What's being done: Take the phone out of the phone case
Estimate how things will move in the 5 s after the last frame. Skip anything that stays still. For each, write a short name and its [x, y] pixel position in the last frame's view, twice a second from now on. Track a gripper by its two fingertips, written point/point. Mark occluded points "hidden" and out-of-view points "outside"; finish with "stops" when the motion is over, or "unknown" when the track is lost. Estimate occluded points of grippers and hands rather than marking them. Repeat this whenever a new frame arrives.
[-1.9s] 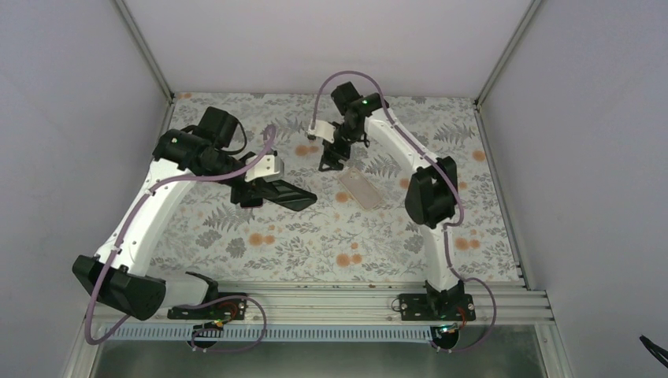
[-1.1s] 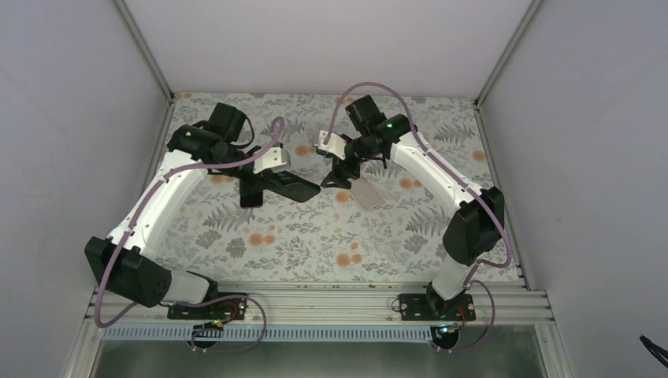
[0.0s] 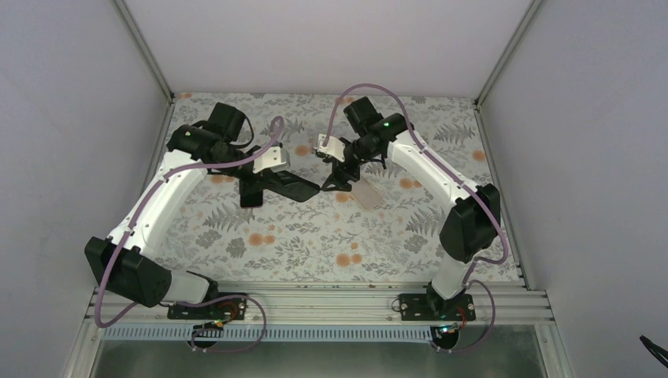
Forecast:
black phone: [291, 186] [291, 185] [292, 182] [296, 174] [297, 169] [293, 156] [288, 141] [301, 88] [307, 66] [309, 58] [309, 55]
black phone case: [291, 186] [291, 185] [292, 182] [296, 174] [297, 169] [293, 156] [288, 141] [301, 88] [307, 66] [309, 58] [309, 55]
robot's left gripper: [282, 182]/[283, 186] [283, 182]/[283, 185] [284, 180]/[284, 184] [287, 171]/[288, 174] [289, 166]/[289, 169] [285, 152]/[287, 156] [249, 95]/[271, 137] [255, 91]/[282, 125] [300, 82]/[326, 111] [296, 78]/[322, 104] [292, 78]/[319, 101]
robot's right gripper: [323, 190]/[325, 162] [322, 190]/[324, 163] [320, 185]/[324, 159] [308, 178]/[307, 153] [300, 171]/[293, 150] [296, 157]/[296, 156] [301, 145]/[301, 143] [306, 94]/[307, 93] [312, 77]/[314, 76] [314, 71]/[316, 71] [315, 68]/[316, 67]

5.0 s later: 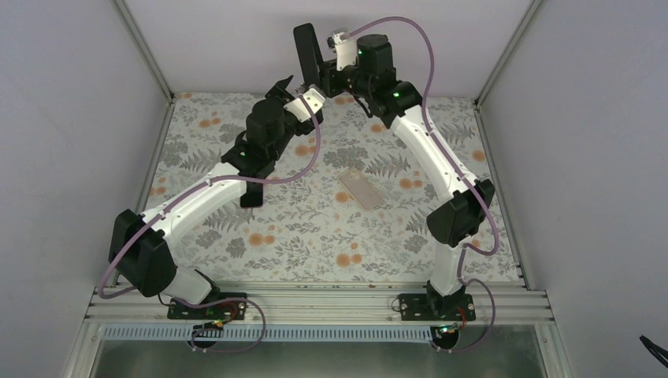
black phone: [309, 54] [308, 54] [305, 53] [305, 53] [307, 53] [298, 57] [297, 61] [297, 61] [297, 71] [269, 105] [219, 152]
black phone case: [309, 54] [308, 54] [305, 53] [305, 53] [307, 53] [299, 57] [299, 61] [299, 61] [300, 71] [315, 91] [339, 116]
robot's left gripper: [292, 77]/[319, 101] [292, 72]/[320, 95] [294, 72]/[320, 91] [296, 72]/[323, 92] [296, 69]/[322, 87] [290, 74]/[311, 85] [298, 81]/[307, 86] [304, 84]/[308, 86] [304, 88]/[307, 90] [234, 93]/[236, 93] [224, 153]/[225, 154]
robot's right gripper: [314, 68]/[316, 67] [313, 69]/[315, 68] [311, 69]/[313, 68] [311, 68]/[313, 67] [312, 69]/[313, 68] [307, 68]/[308, 67] [304, 72]/[306, 71] [305, 72]/[307, 71] [309, 76]/[310, 75] [373, 89]/[375, 89] [350, 123]/[351, 122]

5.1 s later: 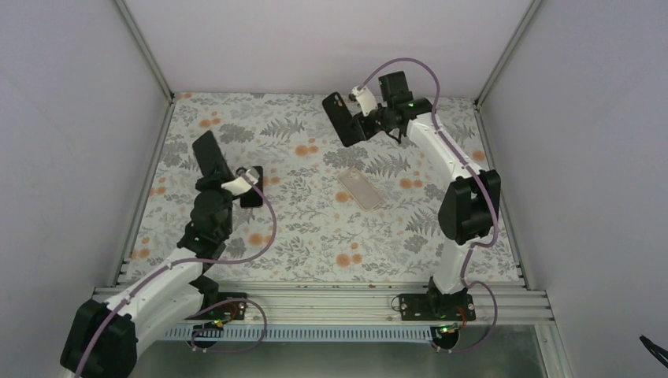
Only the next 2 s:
black phone: [212, 159] [212, 203] [223, 206] stops
black phone case: [342, 119] [314, 173] [318, 185] stops
robot's left gripper: [219, 158]/[220, 159] [217, 198]/[218, 199] [233, 210]/[235, 216] [230, 169]/[247, 203] [130, 129]/[170, 136]
robot's right gripper: [347, 127]/[349, 127] [321, 177]/[322, 176] [322, 191]/[329, 185] [339, 172]/[358, 150] [432, 124]/[469, 116]

